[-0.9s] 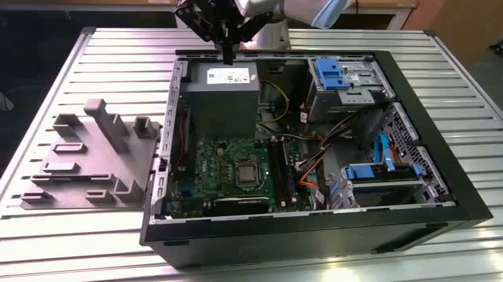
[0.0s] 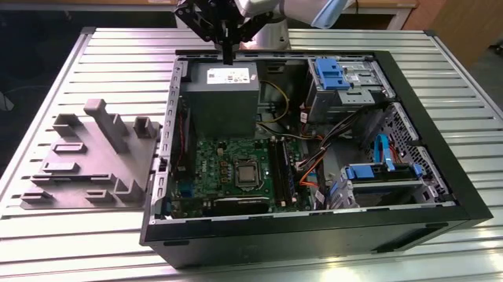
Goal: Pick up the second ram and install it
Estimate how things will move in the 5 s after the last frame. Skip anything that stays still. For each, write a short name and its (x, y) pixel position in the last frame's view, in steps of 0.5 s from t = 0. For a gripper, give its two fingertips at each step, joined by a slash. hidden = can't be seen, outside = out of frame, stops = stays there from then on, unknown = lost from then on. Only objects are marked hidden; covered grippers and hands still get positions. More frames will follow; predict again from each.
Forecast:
gripper: (229, 65)/(229, 65) (227, 65)/(227, 65) (224, 66)/(224, 66) (216, 66)/(216, 66) (208, 66)/(208, 66) (202, 66)/(202, 66) (196, 67)/(196, 67) (188, 67)/(188, 67) (180, 68)/(179, 68) (171, 68)/(170, 68) (162, 68)/(161, 68)

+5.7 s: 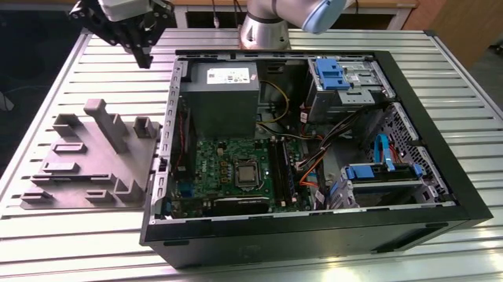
gripper: (149, 69)/(149, 69) (140, 70)/(140, 70) (132, 70)/(132, 70) (123, 71)/(123, 71) (114, 71)/(114, 71) (105, 71)/(105, 71) (94, 72)/(94, 72) (83, 74)/(83, 74) (76, 77)/(76, 77) (70, 80)/(70, 80) (66, 84)/(66, 84)

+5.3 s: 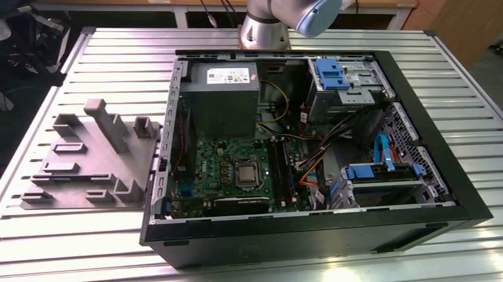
gripper: (64, 88)/(64, 88) (61, 93)/(61, 93) (59, 98)/(59, 98) (60, 103)/(60, 103) (61, 108)/(61, 108) (63, 112)/(62, 112) (63, 116)/(63, 116) (63, 122)/(63, 122) (64, 128)/(63, 128) (64, 133)/(64, 133) (64, 137)/(64, 137)

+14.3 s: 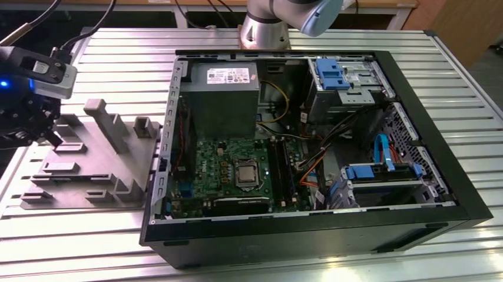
gripper: (60, 146)/(60, 146) (60, 147)/(60, 147) (60, 149)/(60, 149) (61, 150)/(61, 150) (61, 151)/(61, 152) (61, 153)/(61, 153) (61, 155)/(61, 155) (60, 161)/(60, 161) (61, 164)/(61, 164) stops

